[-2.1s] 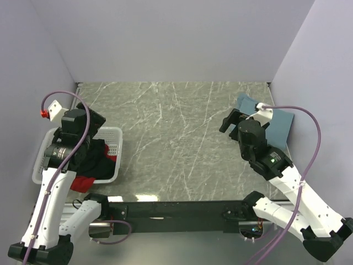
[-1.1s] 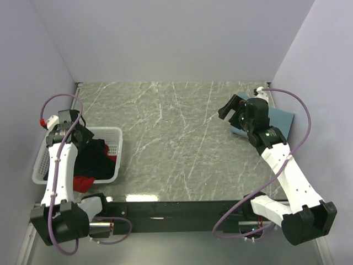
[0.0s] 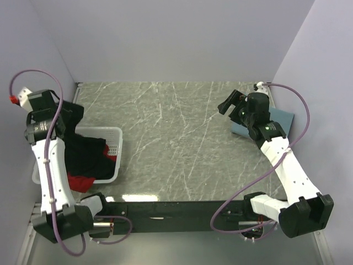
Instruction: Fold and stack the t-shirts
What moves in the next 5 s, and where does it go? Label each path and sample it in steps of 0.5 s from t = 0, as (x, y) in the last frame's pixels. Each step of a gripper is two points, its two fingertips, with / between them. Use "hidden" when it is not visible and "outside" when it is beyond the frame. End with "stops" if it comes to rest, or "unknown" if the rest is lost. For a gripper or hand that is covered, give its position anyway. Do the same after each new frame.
black t-shirt: (83, 148) (96, 108) (140, 117) (175, 125) (175, 125) (175, 125) (175, 123) (179, 117) (192, 111) (206, 119) (206, 136)
robot's left gripper: (64, 116)/(64, 116) (100, 48)/(100, 48) (141, 36)/(141, 36) (146, 126)/(158, 119) (151, 143)/(164, 138) (158, 141)/(167, 138) (164, 140)/(165, 139) (153, 123)/(154, 123) (137, 102)/(137, 102) (133, 97)/(133, 97) (151, 93)/(151, 92)
robot's right gripper: (220, 106)/(235, 114) (219, 103)/(233, 111) (220, 104)/(234, 112) (219, 112)/(234, 120) (206, 125)/(218, 130) (185, 119)/(196, 122) (182, 121)/(182, 121) (213, 99)/(213, 99) (248, 86)/(248, 86) (289, 80)/(289, 80) (268, 91)/(268, 91)

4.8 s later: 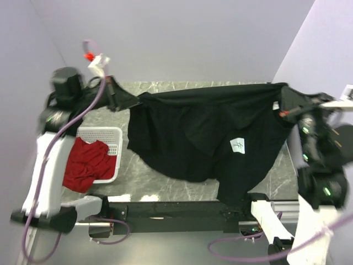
black t-shirt: (211, 134) (197, 141) (194, 143) (194, 143) (197, 139) (199, 136) (199, 136) (199, 136) stops
robot's left gripper: (141, 99)/(141, 99) (154, 92)/(163, 88) (149, 137)/(161, 132) (150, 146)/(162, 141) (162, 133)/(173, 129) (167, 120)/(179, 117) (151, 119)/(162, 116) (136, 132)/(147, 128) (141, 134)/(151, 131) (144, 134)/(144, 134) (131, 125)/(138, 123)
robot's right gripper: (286, 84)/(286, 84) (248, 94)/(258, 100) (218, 115)/(228, 118) (205, 135)/(213, 138) (204, 138)/(211, 141) (210, 126)/(217, 129) (198, 128)/(205, 131) (200, 142)/(208, 144) (201, 142)/(208, 144) (201, 142)/(209, 144) (208, 144)/(215, 146)

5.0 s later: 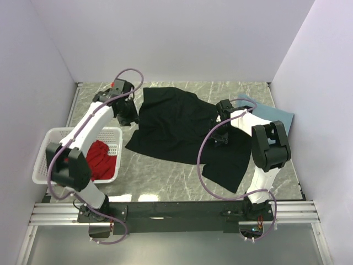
black t-shirt: (196, 136) (197, 136) (199, 136) (202, 134) (205, 134) (205, 134) (205, 134) (203, 132) (198, 128) stops
robot's left gripper: (131, 125)/(138, 123) (142, 140)/(148, 139) (151, 140)/(157, 138) (163, 131)/(172, 130) (143, 129)/(153, 126) (137, 136)/(143, 134) (139, 137)/(144, 136) (142, 135)/(142, 135) (133, 117)/(133, 117) (132, 116)/(132, 116) (129, 117)/(129, 117)
robot's right gripper: (208, 144)/(215, 146) (209, 144)/(217, 146) (215, 143)/(222, 146) (221, 142)/(227, 146) (221, 143)/(227, 146) (221, 144)/(228, 147) (221, 144)/(228, 147) (221, 144)/(227, 147) (208, 134)/(214, 137) (212, 141)/(219, 144) (222, 186)/(230, 190)

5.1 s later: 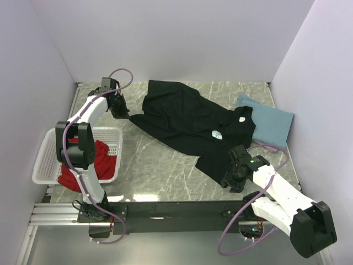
black t-shirt: (199, 127) (199, 127) (197, 125) (192, 120) (192, 120) (193, 121) (190, 105) (193, 87) (200, 105) (190, 114) (188, 64)
robot's left gripper: (129, 117)/(129, 117) (130, 119)/(130, 119) (131, 112)/(131, 112) (130, 99)/(130, 99) (120, 105)/(120, 105) (116, 114)/(116, 114) (122, 67)/(122, 67) (91, 40)/(91, 40) (73, 39)/(73, 39) (109, 49)/(109, 49) outside
robot's right gripper: (223, 186)/(230, 191) (224, 185)/(229, 188) (225, 176)/(225, 176) (227, 141)/(227, 141) (239, 151)/(239, 151) (236, 167)/(236, 167) (243, 95)/(243, 95) (276, 62)/(276, 62) (324, 51)/(324, 51) (272, 40)/(272, 40) (274, 4)/(274, 4)

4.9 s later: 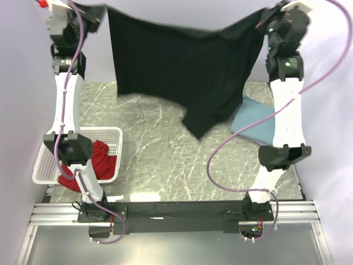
black t-shirt: (185, 65) (207, 62) (195, 108) (192, 116) (193, 122) (192, 119) (190, 114) stops
robot's left gripper: (105, 4)/(105, 4) (108, 50)/(108, 50) (126, 117)/(126, 117) (123, 130)/(123, 130) (121, 130)/(121, 130) (128, 122)/(128, 122) (128, 112)/(128, 112) (130, 106)/(130, 106) (126, 107)/(132, 101) (144, 114)/(151, 107) (147, 127)/(154, 120)
robot's right gripper: (266, 9)/(266, 9) (271, 41)/(271, 41) (242, 134)/(242, 134) (244, 156)/(244, 156) (241, 171)/(241, 171) (243, 152)/(243, 152) (245, 123)/(245, 123) (246, 116)/(246, 116) (239, 108)/(244, 111) (240, 118)/(251, 124) (241, 131)/(252, 137)

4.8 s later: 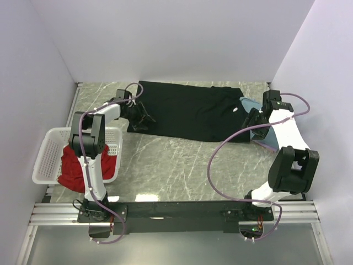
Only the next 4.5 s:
black t-shirt: (189, 112) (188, 111) (185, 111) (182, 111) (181, 111) (181, 111) (179, 111) (177, 111) (173, 111) (173, 111)
robot's left gripper: (148, 128)/(155, 121) (144, 127)/(152, 120) (139, 125)/(147, 118) (136, 123)/(144, 117) (136, 123)/(144, 117) (136, 123)/(144, 117) (131, 122)/(140, 116) (128, 121)/(137, 116) (122, 118)/(132, 113) (127, 119)/(136, 112)
robot's right gripper: (242, 132)/(252, 139) (240, 132)/(249, 137) (240, 137)/(241, 138) (232, 140)/(235, 142) (232, 140)/(235, 142) (233, 139)/(235, 140) (232, 139)/(232, 139) (234, 133)/(234, 133) (229, 134)/(233, 136) (219, 142)/(225, 144)

